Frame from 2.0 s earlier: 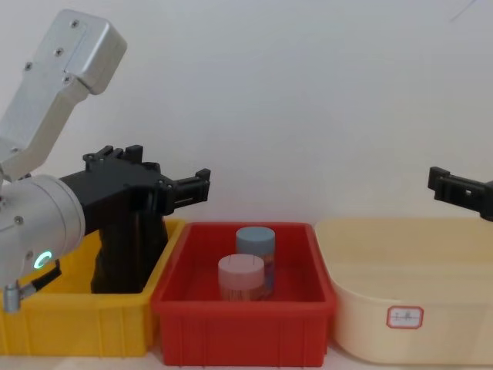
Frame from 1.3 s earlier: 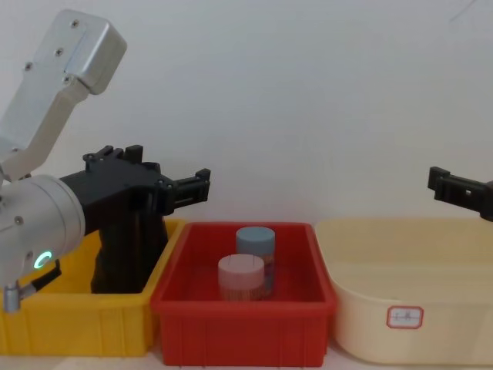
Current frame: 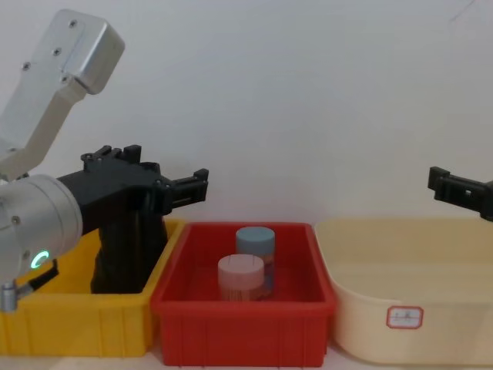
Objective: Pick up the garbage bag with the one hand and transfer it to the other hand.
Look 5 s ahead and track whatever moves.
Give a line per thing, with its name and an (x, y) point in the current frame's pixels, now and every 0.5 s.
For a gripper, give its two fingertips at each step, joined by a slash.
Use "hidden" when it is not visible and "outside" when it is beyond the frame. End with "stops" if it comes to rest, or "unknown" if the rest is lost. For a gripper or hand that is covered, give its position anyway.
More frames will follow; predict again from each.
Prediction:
black garbage bag roll: (116, 244) (116, 244) (116, 244) (116, 244) (116, 244) (116, 244) (116, 244) (116, 244) (119, 244) (121, 240) (131, 198)
robot's left gripper: (139, 153)/(202, 179) (107, 167)/(168, 192) (77, 194)/(135, 218) (65, 203)/(122, 224) (73, 205)/(128, 225) (84, 208)/(138, 227) (99, 203)/(152, 222) (106, 206)/(159, 224) (118, 210)/(153, 223) (125, 211)/(148, 220) (137, 174)/(157, 181)
robot's right gripper: (431, 174)/outside (431, 174)/outside (431, 174)/outside (431, 174)/outside (431, 174)/outside (431, 174)/outside (431, 174)/outside (431, 174)/outside (431, 174)/outside (430, 174)/outside (408, 164)/(473, 153)

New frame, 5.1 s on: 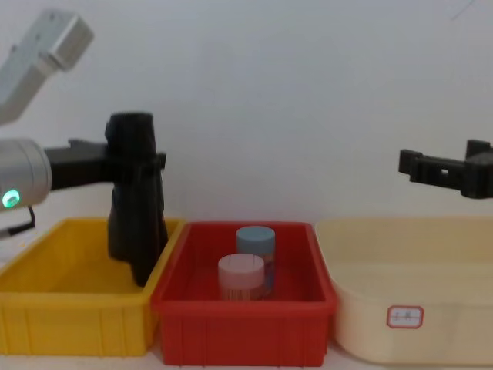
black garbage bag roll: (133, 187) (146, 121) (174, 96) (213, 99) (245, 102) (250, 105) (256, 108) (262, 111) (267, 112) (272, 114) (275, 112)
robot's left gripper: (139, 156)/(159, 164) (151, 74)/(170, 81) (187, 56)/(204, 62) (240, 72)/(255, 78) (270, 60)/(284, 65) (282, 55)/(297, 59) (295, 64)/(310, 69) (300, 72)/(315, 76) (299, 73)/(314, 76) (307, 72)/(323, 75) (312, 71)/(328, 73)
robot's right gripper: (402, 159)/(466, 147) (367, 127)/(423, 113) (327, 101)/(374, 84) (312, 99)/(358, 81) (305, 125)/(351, 105) (285, 137)/(332, 117) (244, 129)/(294, 112) (208, 140)/(261, 124) (208, 155)/(259, 139) (210, 149)/(261, 137) (211, 141)/(252, 134)

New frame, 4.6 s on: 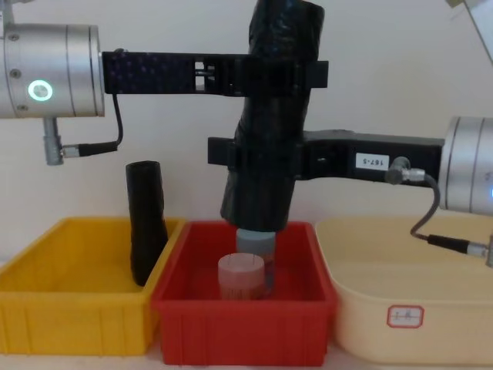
black garbage bag roll: (273, 114) (275, 112) (278, 110) (306, 105) (336, 107) (366, 128) (402, 134) (440, 129) (448, 145) (449, 170) (449, 201)
robot's left gripper: (309, 72)/(324, 75) (313, 71)/(329, 73) (312, 70)/(339, 73) (300, 70)/(342, 76) (276, 63)/(315, 63) (244, 31)/(283, 17) (190, 43)/(230, 28) (144, 88)/(190, 83) (119, 143)/(169, 145) (120, 165)/(171, 170) (120, 171)/(172, 176)
robot's right gripper: (209, 147)/(260, 136) (213, 140)/(249, 135) (218, 138)/(245, 134) (244, 132)/(270, 128) (280, 130)/(306, 124) (311, 163)/(335, 154) (362, 152)/(387, 142) (400, 147)/(427, 139) (412, 172)/(438, 165) (405, 180)/(437, 171) (397, 184)/(444, 171)

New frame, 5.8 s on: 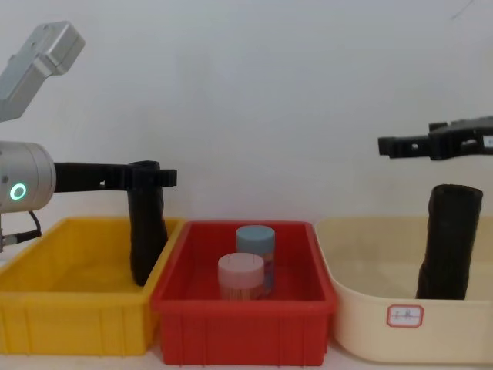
robot's right gripper: (379, 147)/(427, 131) (347, 144)/(392, 125) (306, 210)/(346, 185) (267, 253)/(303, 221) (251, 266)/(287, 233) (245, 274)/(281, 242) (233, 278)/(269, 245) (222, 285)/(256, 251) (207, 286)/(243, 252) (205, 282)/(235, 254) (207, 278)/(231, 256)

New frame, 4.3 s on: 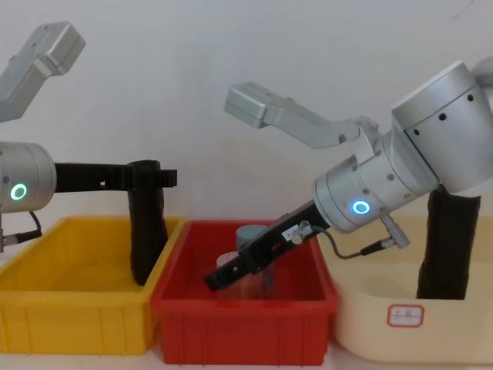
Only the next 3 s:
pink-lidded toothpick jar: (240, 289) (236, 290) (239, 279) (263, 213) (314, 180) (357, 226) (378, 266)
robot's right gripper: (204, 284)/(239, 252) (207, 279)/(231, 257) (210, 267)/(234, 245) (237, 190)/(262, 173) (282, 149)/(309, 132) (336, 153)/(362, 136) (350, 161)/(389, 135)

